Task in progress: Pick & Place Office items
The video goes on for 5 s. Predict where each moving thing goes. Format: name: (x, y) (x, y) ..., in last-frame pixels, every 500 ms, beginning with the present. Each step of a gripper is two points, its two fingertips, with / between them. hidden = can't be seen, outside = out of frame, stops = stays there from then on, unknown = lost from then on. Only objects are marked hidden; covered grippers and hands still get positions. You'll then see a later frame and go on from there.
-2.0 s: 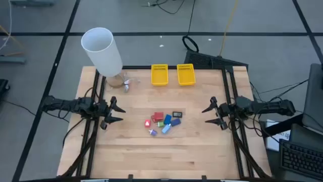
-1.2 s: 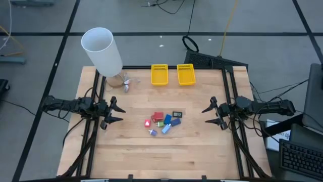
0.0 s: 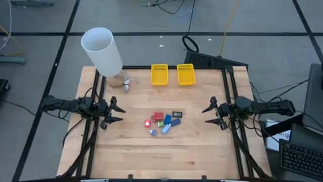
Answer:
robot's right gripper: (205, 122)/(202, 113) (205, 122)/(202, 113) (205, 122)/(202, 113) (205, 122)/(202, 113) (205, 122)/(202, 113) (206, 121)/(202, 113) (205, 119)/(202, 112) (196, 121)/(194, 113) (176, 124)/(177, 116) (165, 124)/(166, 113) (163, 120)/(164, 109)

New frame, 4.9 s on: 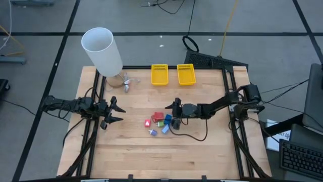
red rectangular block: (159, 116) (159, 116) (159, 116) (159, 116) (159, 116) (159, 115) (159, 114) (161, 113) (164, 106) (167, 98) (169, 90)
robot's right gripper: (164, 119)/(165, 109) (161, 123)/(161, 112) (161, 121)/(162, 111) (161, 122)/(161, 111) (162, 119)/(162, 111) (162, 118)/(162, 112) (162, 117)/(162, 111) (165, 116)/(165, 109) (168, 109)/(169, 102) (169, 101)/(170, 95) (170, 93)/(173, 88)

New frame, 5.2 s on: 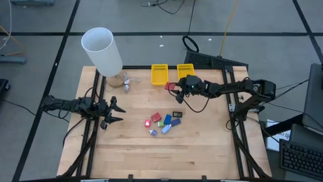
red rectangular block: (170, 86) (174, 80) (178, 74) (182, 70) (184, 70) (186, 70) (187, 72) (188, 74) (188, 76) (188, 77) (187, 79)
robot's right gripper: (172, 90)/(175, 85) (175, 83)/(179, 78) (179, 77)/(183, 73) (182, 73)/(187, 70) (184, 72)/(188, 68) (186, 73)/(190, 69) (188, 75)/(192, 72) (188, 79)/(192, 75) stops

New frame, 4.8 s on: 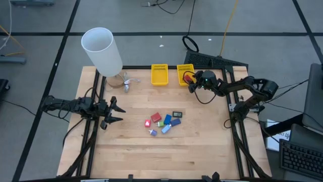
robot's right gripper: (187, 80)/(192, 76) (184, 78)/(188, 74) (177, 89)/(180, 84) (174, 103)/(175, 96) (174, 114)/(174, 107) (178, 119)/(178, 112) (181, 118)/(181, 111) stops

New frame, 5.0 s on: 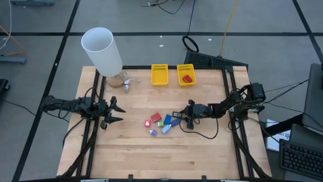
black eraser: (177, 115) (177, 115) (177, 115) (177, 115) (177, 115) (177, 110) (177, 106) stops
robot's left gripper: (126, 112)/(123, 119) (126, 112)/(123, 119) (126, 112)/(123, 119) (126, 112)/(123, 119) (123, 106)/(121, 113) (128, 98)/(128, 104) (137, 100)/(138, 104) (159, 102)/(162, 107) (173, 104)/(177, 109) (176, 104)/(179, 108) (176, 105)/(178, 107)
robot's right gripper: (179, 117)/(180, 112) (179, 117)/(180, 112) (180, 117)/(180, 112) (180, 117)/(180, 112) (179, 117)/(180, 113) (179, 112)/(179, 107) (179, 108)/(180, 103) stops

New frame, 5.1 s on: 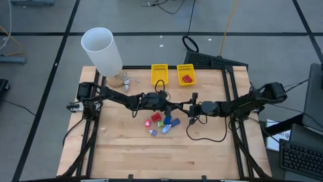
black eraser: (178, 106) (178, 105) (178, 101) (172, 96) (163, 86) (158, 77) (157, 73) stops
robot's left gripper: (176, 105)/(178, 107) (177, 106)/(177, 107) (176, 100)/(177, 101) (169, 94)/(170, 96) (161, 85)/(161, 86) (154, 73)/(155, 74) (157, 72)/(158, 73) (156, 73)/(157, 73) (154, 71)/(157, 73) (153, 69)/(157, 73) (146, 87)/(148, 92)
robot's right gripper: (179, 108)/(180, 103) (179, 108)/(180, 103) (181, 108)/(182, 101) (185, 111)/(185, 104) (191, 105)/(191, 99) (191, 102)/(192, 96) stops

